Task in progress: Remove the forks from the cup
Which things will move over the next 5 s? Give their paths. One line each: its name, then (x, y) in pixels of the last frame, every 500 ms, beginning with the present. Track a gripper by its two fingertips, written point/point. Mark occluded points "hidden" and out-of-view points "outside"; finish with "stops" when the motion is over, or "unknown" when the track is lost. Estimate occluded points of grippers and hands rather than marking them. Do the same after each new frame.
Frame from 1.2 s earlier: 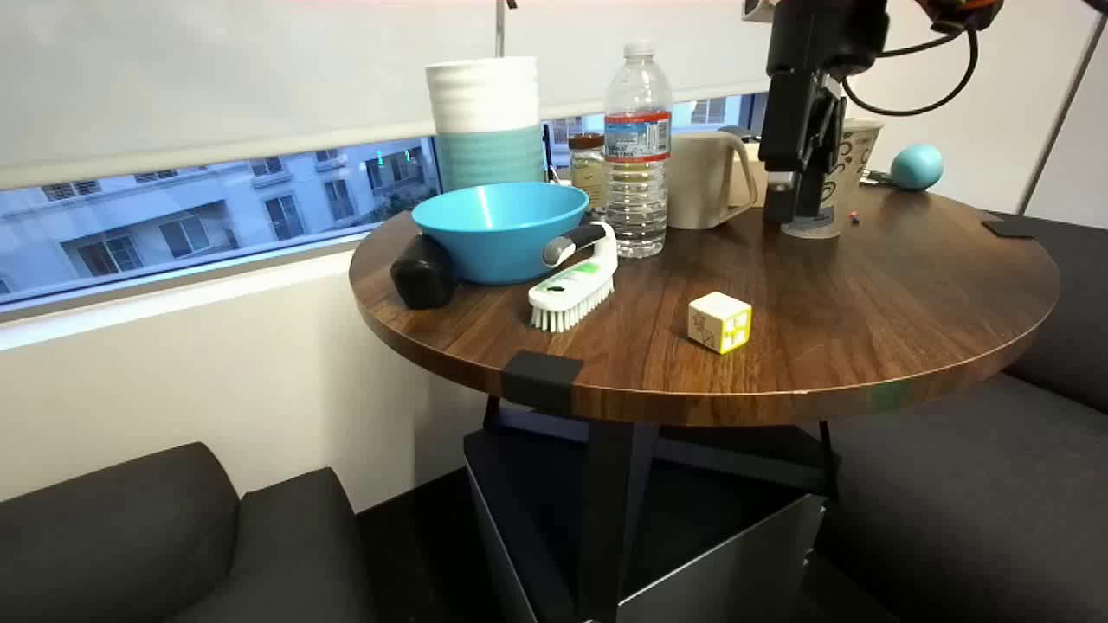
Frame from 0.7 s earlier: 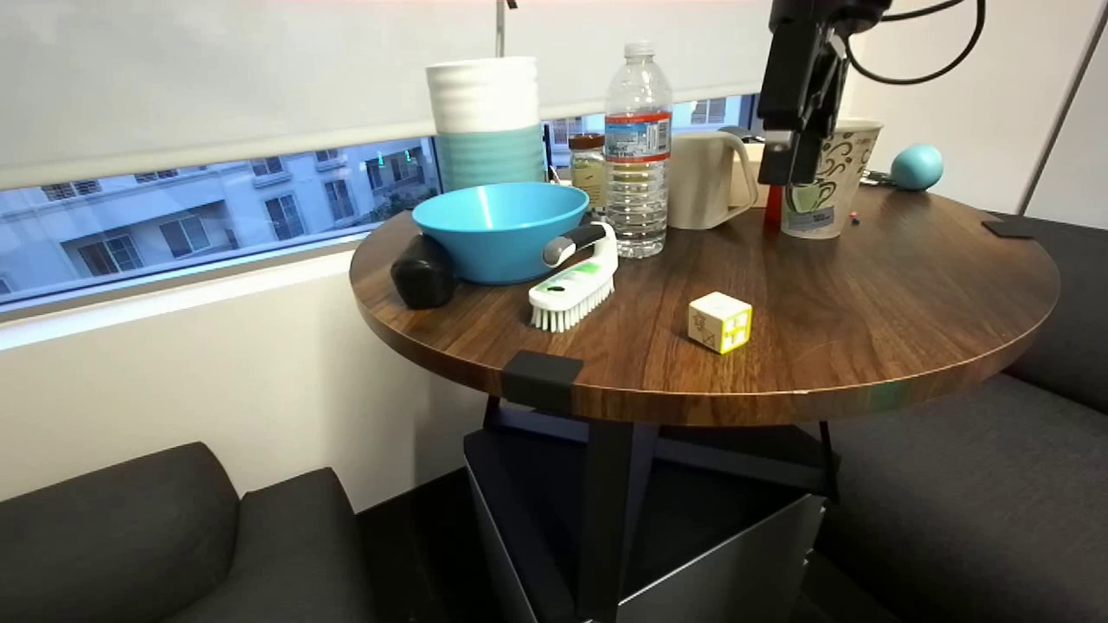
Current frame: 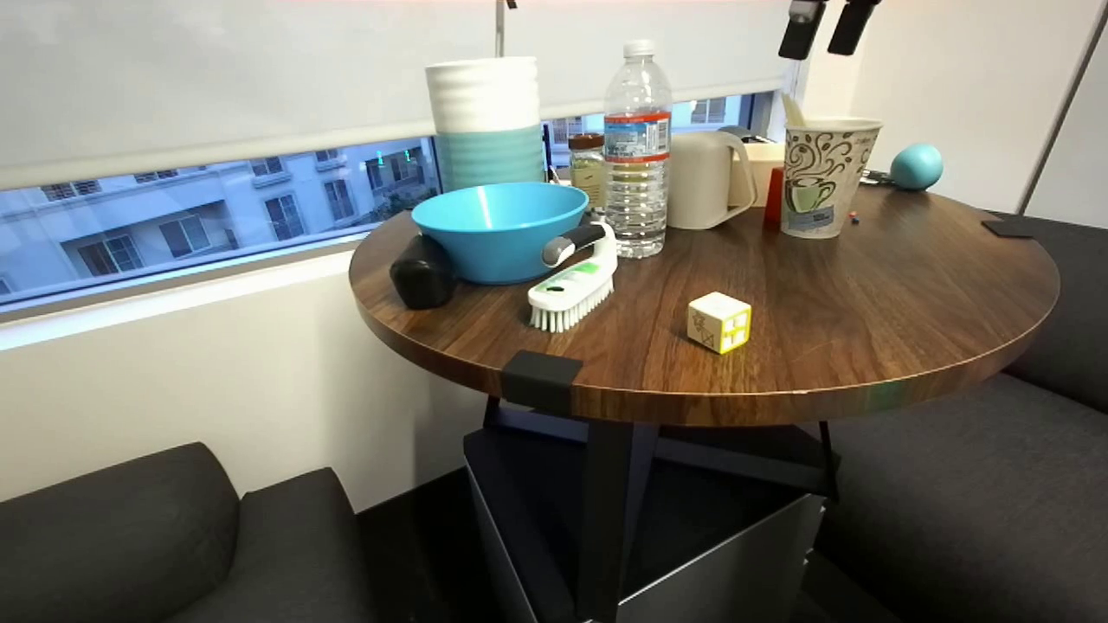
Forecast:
cream plastic fork: (810, 166) (810, 166) (810, 166) (810, 166) (810, 166) (811, 162) (812, 155) (815, 130) (819, 92) (847, 79) (876, 66)
cream plastic fork: (807, 168) (807, 168) (807, 168) (807, 168) (807, 168) (807, 164) (808, 157) (809, 131) (810, 93) (837, 81) (864, 69)
gripper: (838, 53)/(794, 58) (847, 60)/(801, 67) (860, 82)/(812, 89) (825, 98)/(790, 104) (811, 110)/(780, 115) (797, 116)/(788, 117) (793, 108)/(787, 109) (795, 62)/(788, 62) (808, 7)/(801, 7) outside outside

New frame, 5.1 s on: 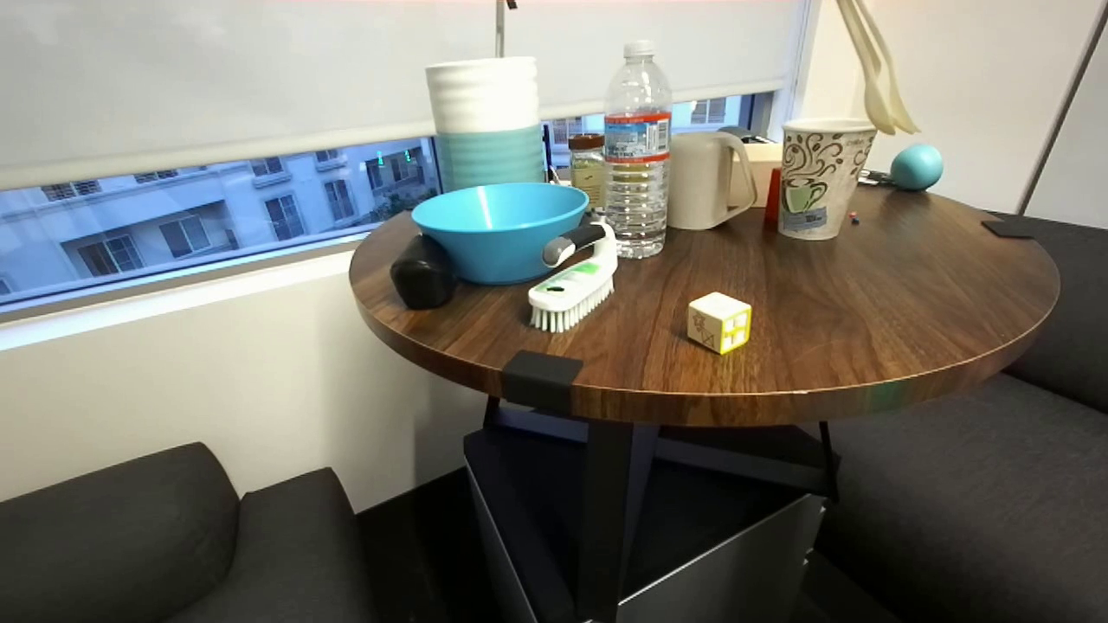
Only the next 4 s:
cream plastic fork: (879, 64) (888, 149) (897, 234) (902, 249) (905, 261) stops
cream plastic fork: (867, 67) (876, 152) (885, 237) (891, 254) (895, 268) stops
gripper: outside (826, 105)/(826, 107) (820, 195)/(820, 199) (814, 237)/(814, 242) (808, 260)/(807, 265) (802, 247)/(794, 265) (813, 170)/(794, 196) (876, 54)/(858, 49) (924, 21)/outside

